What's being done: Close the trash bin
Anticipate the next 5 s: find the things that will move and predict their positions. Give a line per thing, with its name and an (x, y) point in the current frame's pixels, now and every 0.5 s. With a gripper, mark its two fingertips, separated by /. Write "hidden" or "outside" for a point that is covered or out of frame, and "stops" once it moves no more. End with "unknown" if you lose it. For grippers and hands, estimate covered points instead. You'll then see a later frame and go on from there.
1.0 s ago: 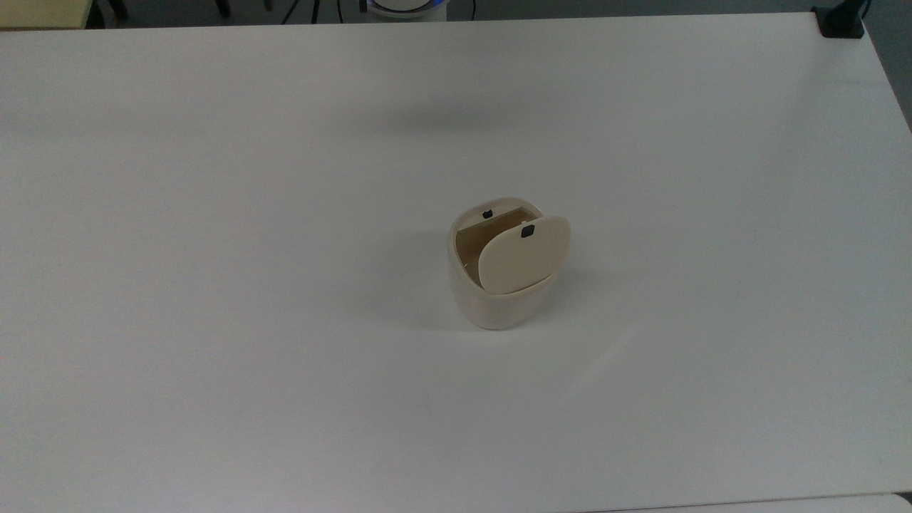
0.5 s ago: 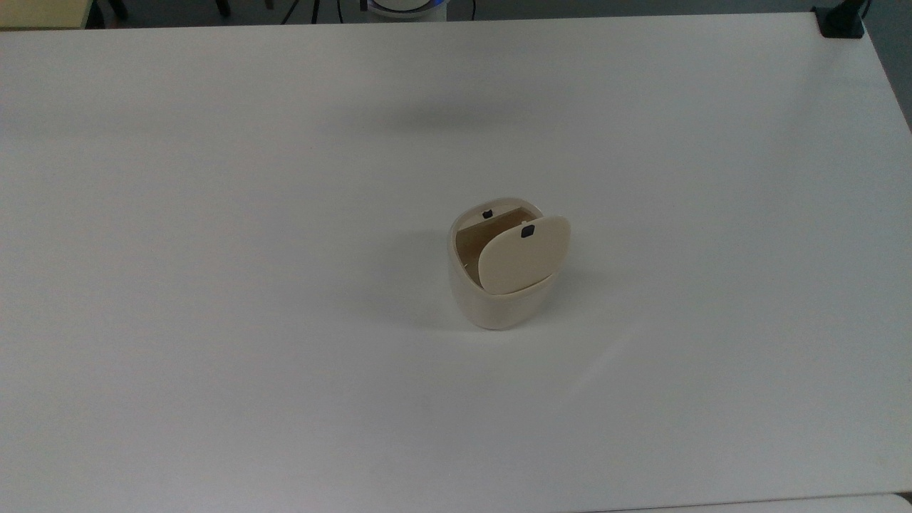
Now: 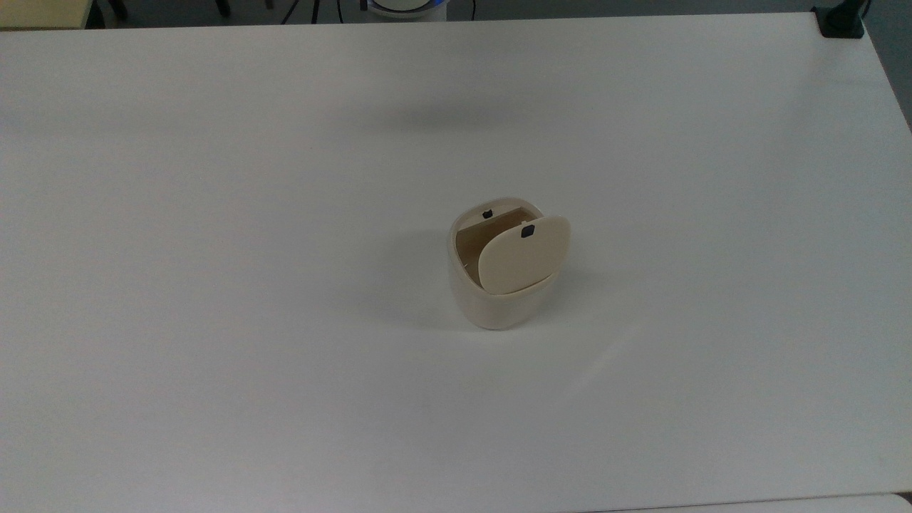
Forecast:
beige trash bin lid: (523, 255) (523, 255) (523, 255) (523, 255) (523, 255) (523, 255) (523, 255) (521, 253) (511, 245) stops
black robot gripper: (272, 9)/(363, 10) (272, 9)/(362, 10) (303, 22)/(342, 24) (330, 38)/(347, 39) (395, 103)/(402, 103) (474, 186)/(481, 186) (515, 240)/(524, 240) (520, 241)/(528, 240) (514, 227)/(522, 226) (508, 234)/(515, 232) (506, 234)/(513, 232)

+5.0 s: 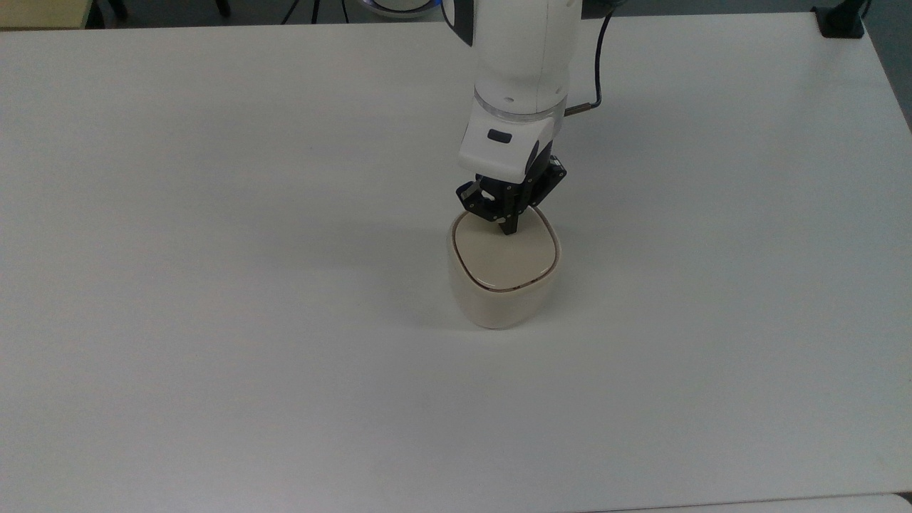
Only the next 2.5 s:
black robot gripper: (506, 234)/(513, 232) (503, 233)/(510, 231) (474, 190)/(481, 188) (383, 73)/(390, 73) (347, 35)/(361, 35) (313, 28)/(397, 29)

